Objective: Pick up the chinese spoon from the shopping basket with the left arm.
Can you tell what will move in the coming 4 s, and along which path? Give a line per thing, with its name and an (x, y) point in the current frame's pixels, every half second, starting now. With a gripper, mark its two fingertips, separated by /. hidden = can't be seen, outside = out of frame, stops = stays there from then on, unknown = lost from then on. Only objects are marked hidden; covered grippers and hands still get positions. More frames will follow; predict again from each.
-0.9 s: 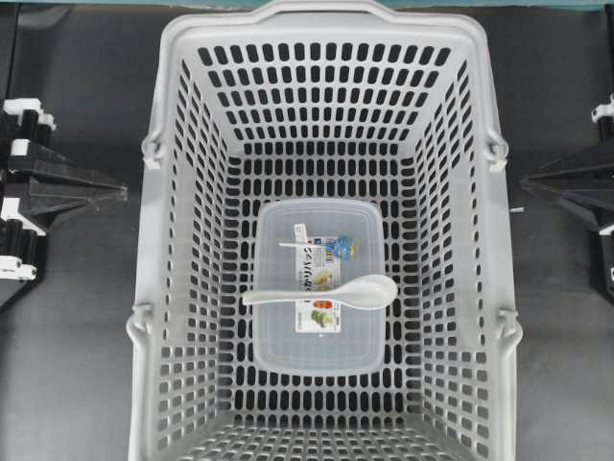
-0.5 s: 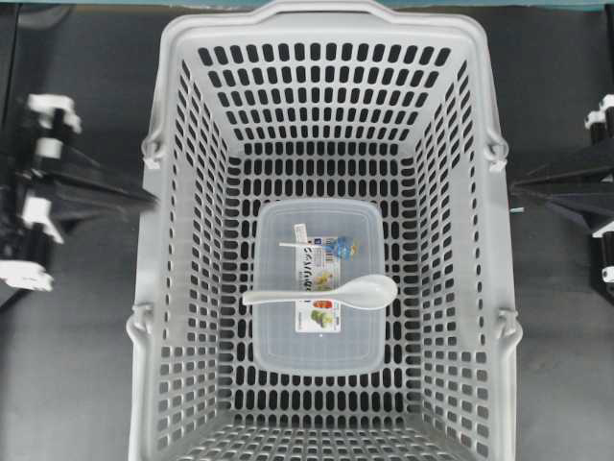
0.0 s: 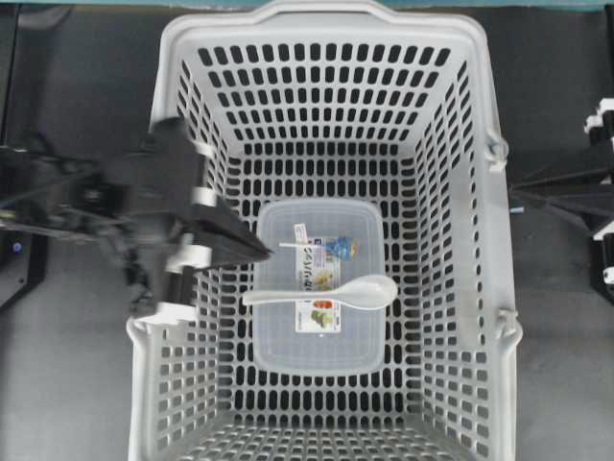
white chinese spoon: (324, 293) (324, 293) (324, 293) (324, 293) (332, 306) (349, 289) stops
robot's left gripper: (266, 251)/(265, 258) (298, 278)/(297, 285) (309, 264)/(302, 335) (310, 278)/(304, 332) (309, 294)/(308, 308) (321, 274)/(321, 292) stops
robot's right gripper: (518, 196)/(517, 181) (522, 222)/(519, 155) (528, 220)/(524, 153) (529, 219)/(525, 152) (529, 219)/(525, 152) (529, 220)/(525, 152) (529, 220)/(525, 153) (533, 221)/(529, 153) (539, 219)/(534, 151)

